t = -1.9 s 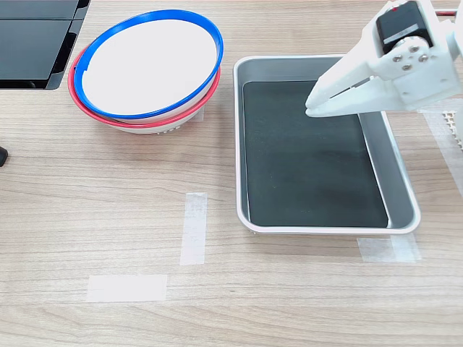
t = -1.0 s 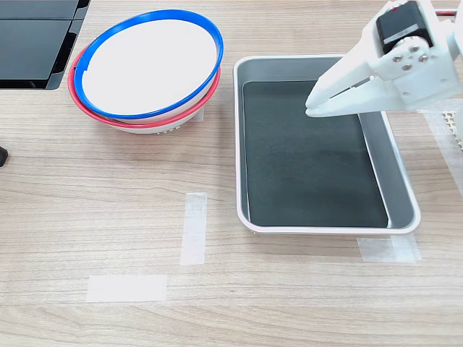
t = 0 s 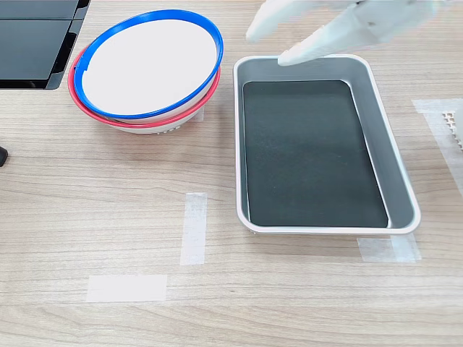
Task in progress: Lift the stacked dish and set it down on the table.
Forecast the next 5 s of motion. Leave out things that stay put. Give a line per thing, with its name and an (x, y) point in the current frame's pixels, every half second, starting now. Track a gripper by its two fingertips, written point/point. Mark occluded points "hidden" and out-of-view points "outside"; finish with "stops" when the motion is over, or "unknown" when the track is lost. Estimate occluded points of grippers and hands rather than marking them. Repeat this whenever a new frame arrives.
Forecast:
white bowl with blue rim: (148, 67) (147, 64) (140, 51) (140, 54) (141, 64) (145, 67) (136, 68) (121, 67) (129, 68) (135, 70) (135, 70)
white bowl with red rim: (144, 80) (144, 80) (144, 78) (141, 80) (137, 82) (141, 81) (141, 81) (131, 78) (135, 77) (140, 80) (140, 80)
white robot gripper: (247, 38)/(279, 62) (199, 44)/(234, 65) (205, 36)/(224, 55) (209, 44)/(219, 61) (207, 55)/(219, 71) (211, 53)/(227, 64) (206, 47)/(217, 51) (186, 29)/(195, 35) outside outside (198, 62)/(221, 65)

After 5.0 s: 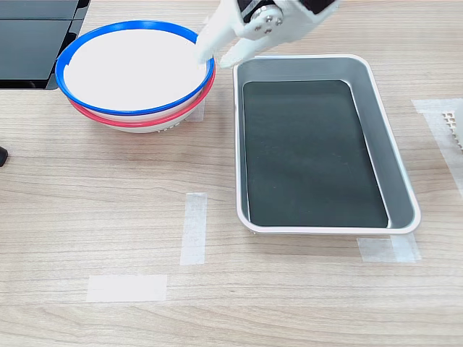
white bowl with blue rim: (135, 70) (134, 69) (135, 69) (135, 69) (127, 63) (127, 53) (107, 62) (88, 72) (120, 205) (118, 215) (132, 211)
white robot gripper: (198, 62)/(221, 65) (198, 69)/(217, 73) (198, 66)/(218, 68) (195, 57)/(215, 62) (182, 48)/(201, 57) (178, 46)/(198, 61) (179, 50)/(196, 70) (181, 54)/(194, 80) (199, 159)/(212, 172) (190, 170)/(206, 180) (188, 159)/(221, 154)

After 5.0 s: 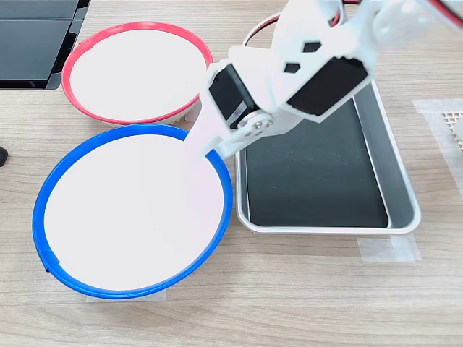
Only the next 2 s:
white robot gripper: (188, 159)/(221, 154) (224, 107)/(243, 106) (268, 47)/(267, 57) (300, 102)/(300, 110) (306, 103)/(305, 111)

